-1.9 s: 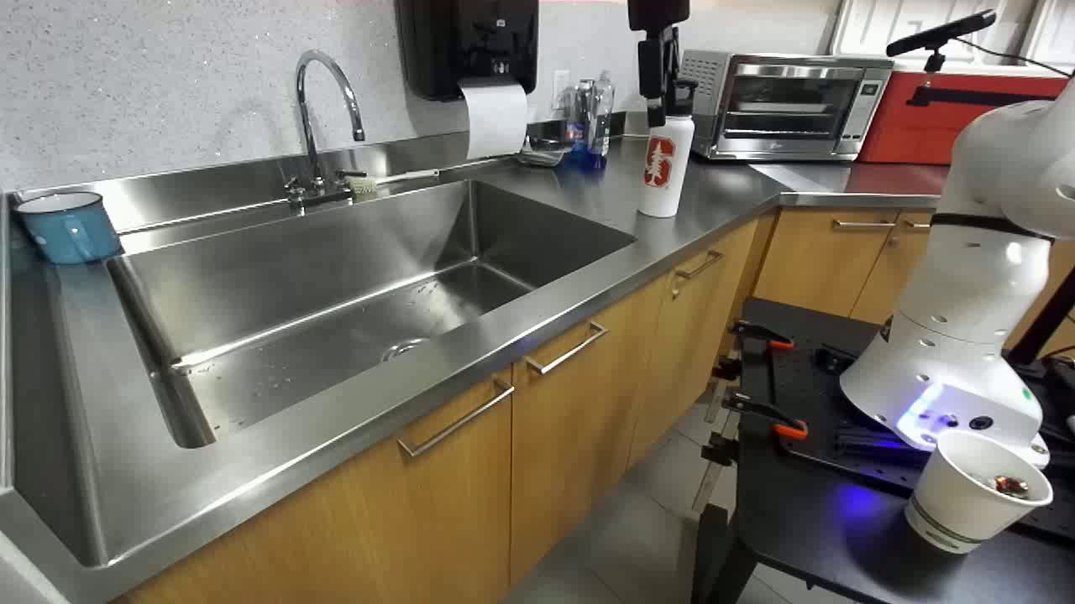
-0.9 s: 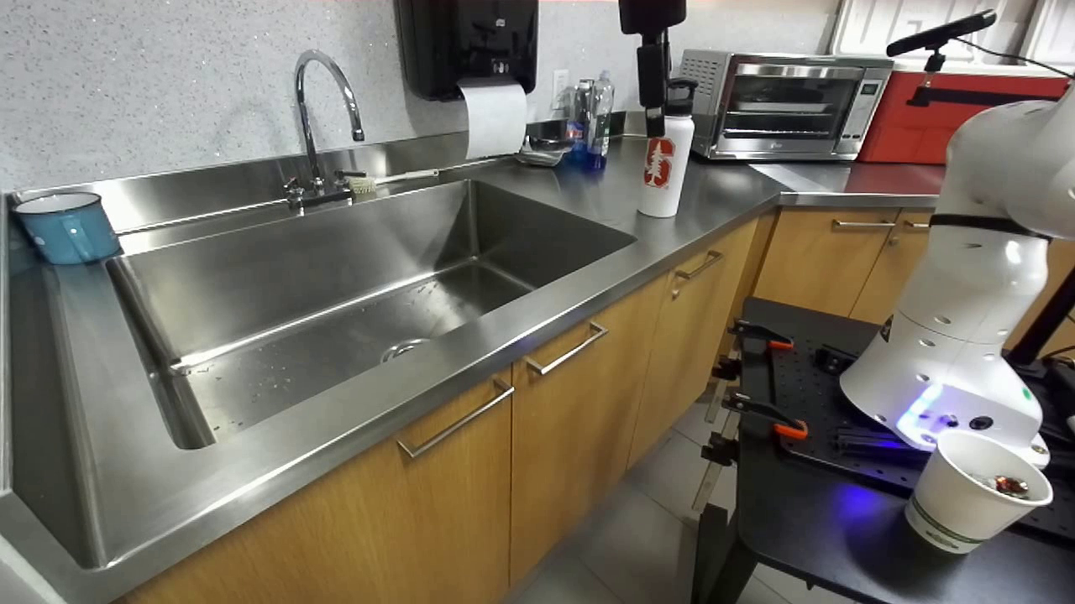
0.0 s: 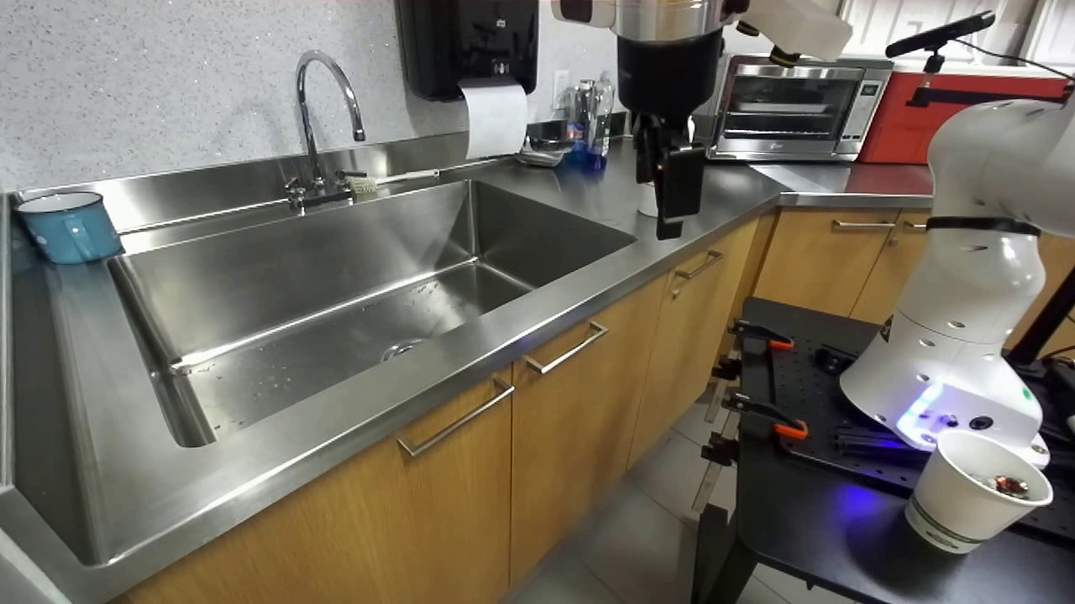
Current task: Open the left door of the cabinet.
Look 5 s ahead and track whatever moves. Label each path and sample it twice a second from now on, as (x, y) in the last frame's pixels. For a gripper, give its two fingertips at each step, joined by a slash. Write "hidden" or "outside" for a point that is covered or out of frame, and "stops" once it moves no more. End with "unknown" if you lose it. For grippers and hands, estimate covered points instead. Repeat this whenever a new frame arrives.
gripper: (644, 183)/(665, 234) (631, 199)/(653, 258) (602, 316)/(616, 397) (589, 354)/(593, 435) (575, 363)/(572, 442) (551, 404)/(543, 474) (532, 399)/(524, 464) (490, 417)/(494, 477) (472, 418)/(483, 470) (469, 409)/(476, 457) (463, 408)/(466, 455)

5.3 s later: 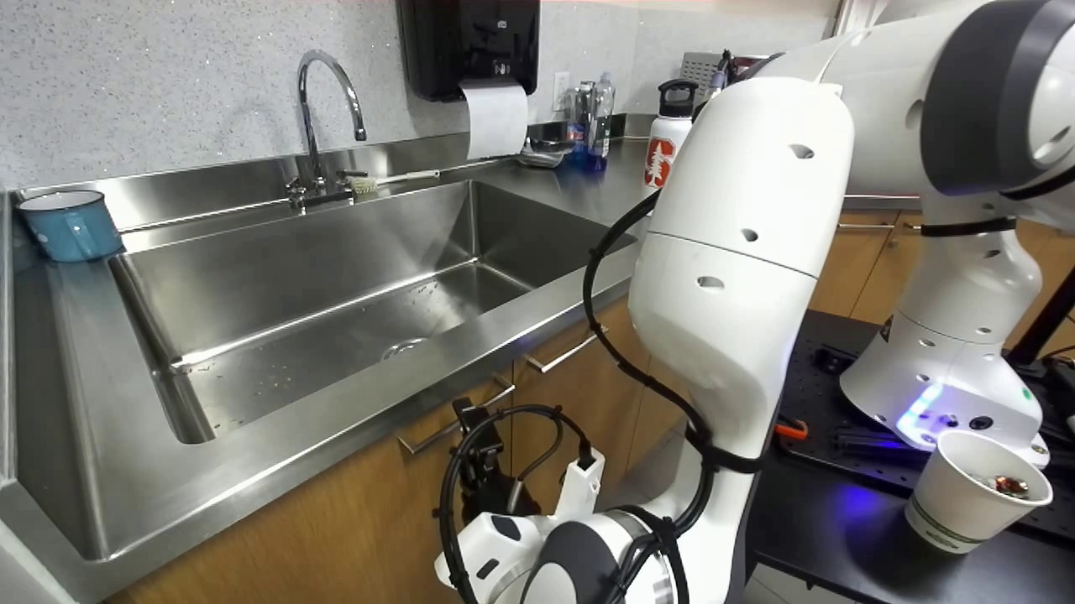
wooden cabinet door with metal handle: (370, 537) (370, 537) (370, 537) (378, 546) (386, 555) (402, 585) (412, 602) (386, 602) (344, 602) (294, 602) (275, 602)
gripper: (460, 405)/(462, 453) (452, 404)/(452, 428) (451, 416)/(451, 423) (457, 426)/(457, 432) (477, 459)/(477, 467) (496, 517)/(496, 525) outside outside outside outside outside

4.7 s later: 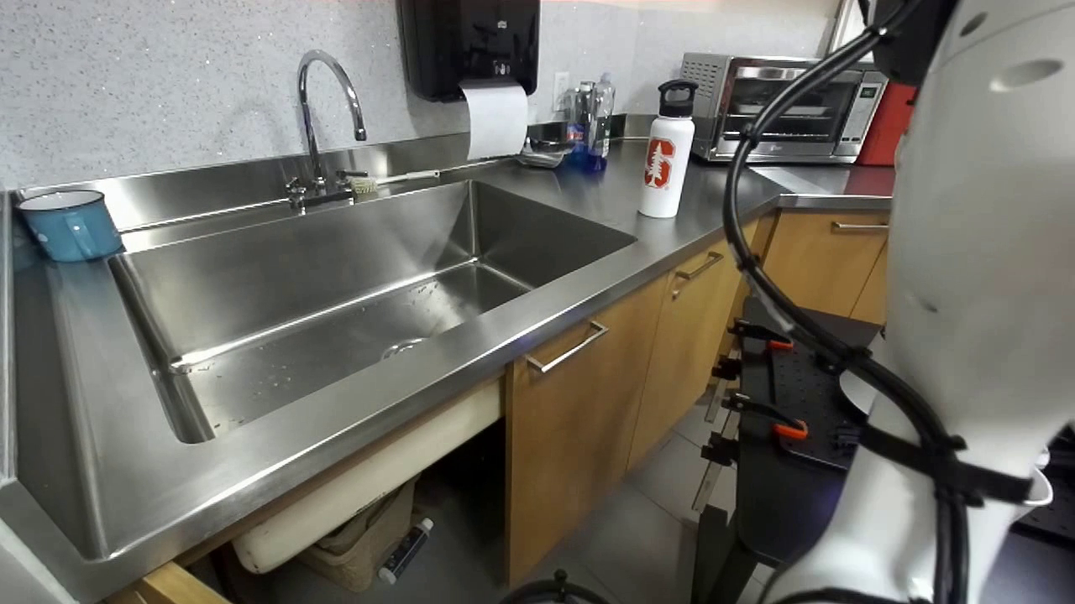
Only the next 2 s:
gripper: outside outside (489, 584)/outside (501, 433)/(528, 597) (505, 445)/outside

